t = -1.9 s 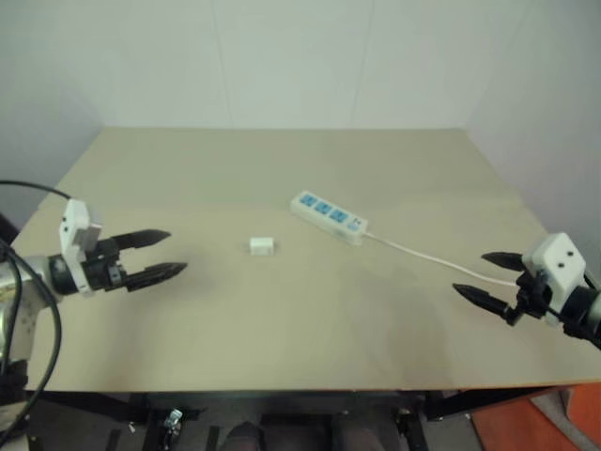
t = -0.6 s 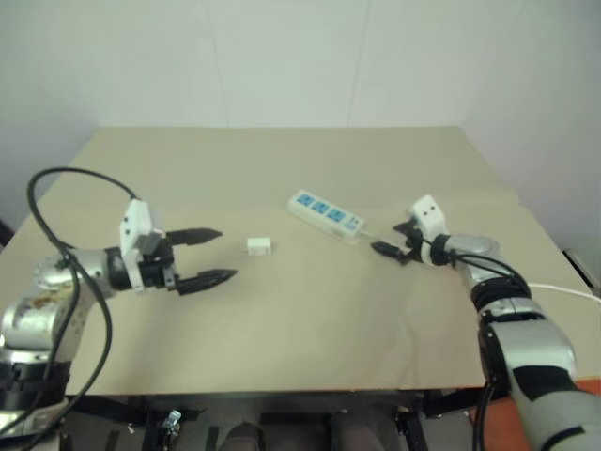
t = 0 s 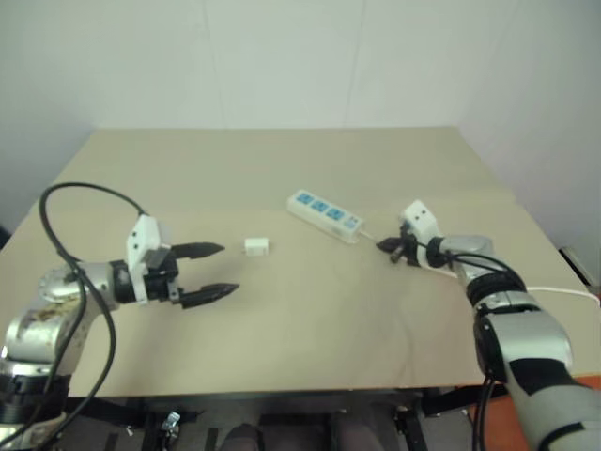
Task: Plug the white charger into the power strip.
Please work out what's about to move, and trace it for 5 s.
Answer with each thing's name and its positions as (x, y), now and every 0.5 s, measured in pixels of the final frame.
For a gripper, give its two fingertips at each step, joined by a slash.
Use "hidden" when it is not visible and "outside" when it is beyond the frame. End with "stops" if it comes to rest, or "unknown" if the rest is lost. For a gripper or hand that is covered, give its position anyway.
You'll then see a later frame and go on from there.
white power strip with blue sockets: (327, 217) (363, 242) (365, 259) (366, 266) (366, 266) (366, 266) (359, 271) (324, 295) (290, 310) (284, 301) (282, 299)
left gripper: (225, 247)/(239, 285) (231, 245)/(245, 281) (239, 243)/(250, 279) (245, 240)/(254, 277) (244, 242)/(253, 279) (242, 244)/(251, 281) (246, 240)/(256, 275) (266, 216)/(271, 252) (286, 199)/(285, 235) (260, 212)/(256, 242) (265, 225)/(262, 253)
right gripper: (378, 241)/(376, 245) (419, 277)/(416, 280) (435, 277)/(418, 297) (425, 267)/(400, 288) (406, 269)/(380, 289) (401, 273)/(374, 292) (393, 275)/(370, 296) (359, 285)/(348, 316) (327, 288)/(324, 327) (319, 284)/(316, 320) (318, 284)/(313, 319)

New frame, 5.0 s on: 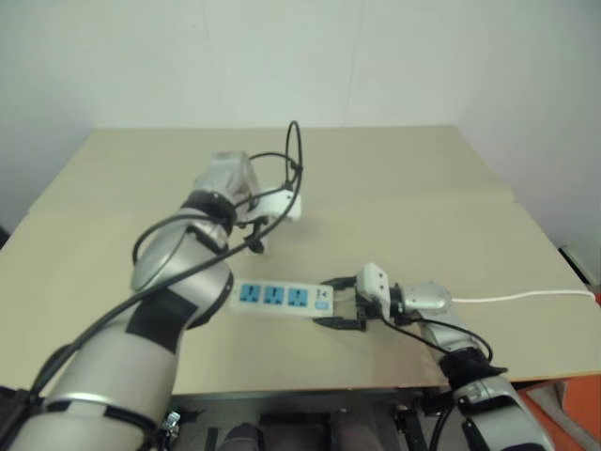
white power strip with blue sockets: (282, 299) (282, 297) (284, 296) (285, 297) (283, 303) (270, 309) (270, 309) (270, 309) (270, 309) (268, 314) (269, 317)
white charger: (259, 246) (259, 246) (259, 246) (271, 234) (314, 194) (295, 235) (293, 258) (292, 281) (290, 300) (285, 307) (286, 312)
left gripper: (265, 225)/(262, 253) (268, 236)/(267, 262) (267, 238)/(266, 258) (277, 226)/(279, 242) (319, 178)/(327, 195) (296, 216)/(302, 228) (295, 240)/(301, 254) (295, 264)/(300, 279) (295, 284)/(299, 300) (290, 291)/(293, 309) (291, 298)/(293, 316)
right gripper: (318, 284)/(313, 319) (319, 284)/(311, 320) (320, 284)/(312, 320) (322, 285)/(313, 321) (322, 289)/(313, 326) (310, 291)/(303, 328) (310, 292)/(303, 329) (309, 293)/(302, 329) (309, 293)/(301, 330) (307, 297)/(300, 335) (308, 299)/(301, 338)

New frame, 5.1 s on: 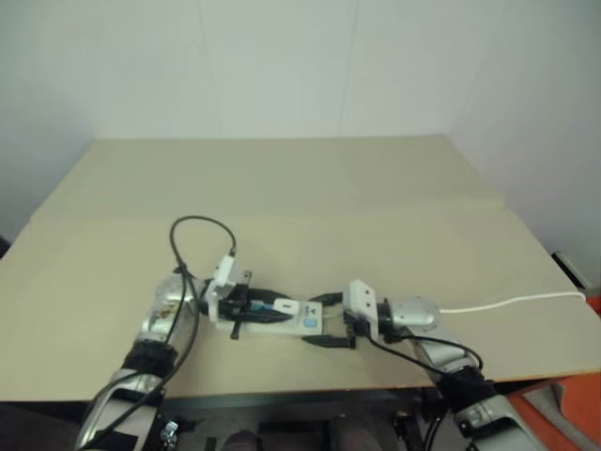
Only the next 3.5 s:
white power strip with blue sockets: (269, 318) (269, 318) (270, 317) (274, 315) (278, 312) stops
left gripper: (291, 299)/(294, 317) (290, 297)/(292, 319) (280, 290)/(277, 330) (245, 290)/(243, 331) (211, 290)/(210, 332) (190, 288)/(191, 331) (195, 280)/(197, 322) (200, 262)/(204, 303)
right gripper: (308, 300)/(301, 338) (309, 300)/(302, 338) (318, 300)/(311, 338) (361, 295)/(354, 337) (404, 291)/(398, 335) (441, 291)/(436, 338) (452, 292)/(445, 338) (459, 296)/(450, 342)

